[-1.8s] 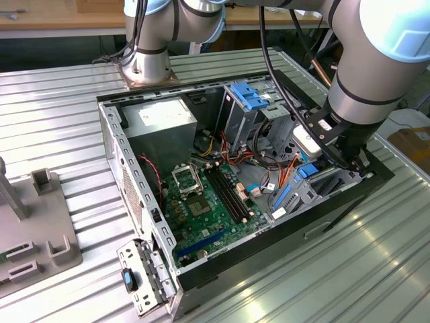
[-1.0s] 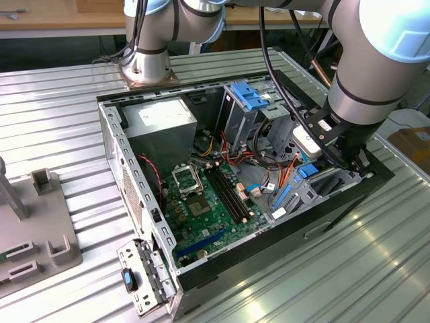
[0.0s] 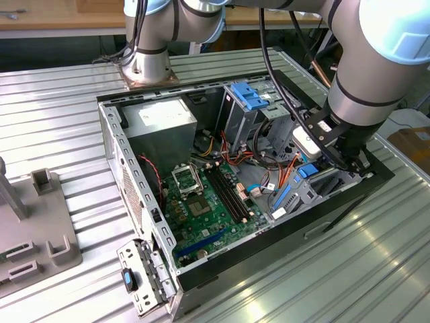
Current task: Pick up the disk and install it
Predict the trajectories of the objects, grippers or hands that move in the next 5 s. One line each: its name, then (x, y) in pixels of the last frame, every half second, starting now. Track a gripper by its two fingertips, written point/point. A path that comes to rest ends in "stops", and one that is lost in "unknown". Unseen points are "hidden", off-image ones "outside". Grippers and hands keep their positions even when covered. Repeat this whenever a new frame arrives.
black SATA power connector with red and orange wires: hidden hidden hidden hidden hidden hidden (312, 158) (313, 156) (314, 154) (315, 152) (317, 150)
gripper: (324, 157)/(329, 162) (326, 154)/(332, 159) (330, 149)/(335, 155) (330, 149)/(335, 154) (326, 152)/(332, 158) (322, 155)/(328, 161) (317, 158)/(323, 164) (316, 159)/(321, 165) (317, 156)/(322, 162) (317, 155)/(322, 160) (319, 153)/(324, 159)

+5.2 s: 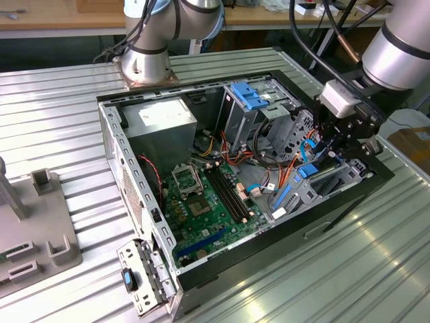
black SATA power connector with red and orange wires: (318, 149) (319, 148) (321, 147) (322, 145) (322, 145) (323, 144) (326, 143) (329, 139) (331, 137) (332, 136) (336, 134)
gripper: (320, 152)/(325, 158) (321, 151)/(326, 157) (324, 149)/(328, 155) (325, 148)/(330, 154) (325, 148)/(330, 154) (325, 148)/(330, 154) (328, 147)/(333, 152) (331, 144)/(337, 150) (336, 140)/(341, 145) (336, 140)/(341, 145) (340, 138)/(346, 143)

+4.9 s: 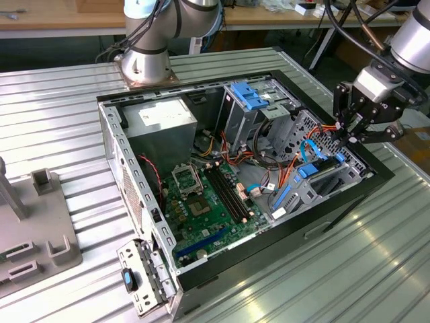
black SATA power connector with red and orange wires: (335, 135) (339, 133) (342, 132) stops
gripper: (339, 139)/(344, 144) (346, 136)/(351, 141) (353, 133)/(358, 138) (353, 133)/(358, 138) (351, 133)/(357, 138) stops

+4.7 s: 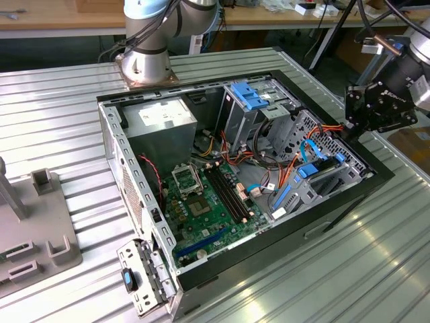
gripper: (347, 134)/(354, 136) (348, 134)/(355, 136) (349, 134)/(355, 136) (348, 132)/(354, 133) (346, 129)/(352, 131) (346, 129)/(353, 131) (345, 128)/(351, 129) (346, 128)/(352, 129) (347, 128)/(350, 129) (347, 128)/(350, 129) (349, 125)/(352, 126)

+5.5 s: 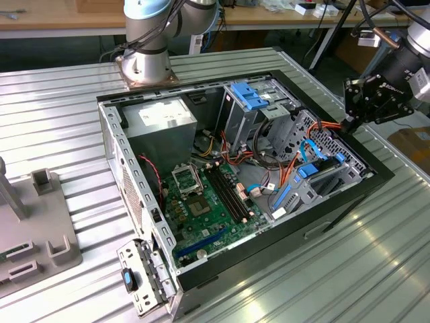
black SATA power connector with red and orange wires: (341, 127) (338, 129) (334, 132) (334, 132) (335, 133) (335, 133) (332, 134) (329, 137) stops
gripper: (347, 128)/(350, 129) (344, 130)/(347, 131) (341, 133)/(344, 134) (342, 133)/(345, 135) (342, 133)/(345, 135) (342, 134)/(345, 135) (338, 136)/(342, 137) (334, 138)/(337, 139) stops

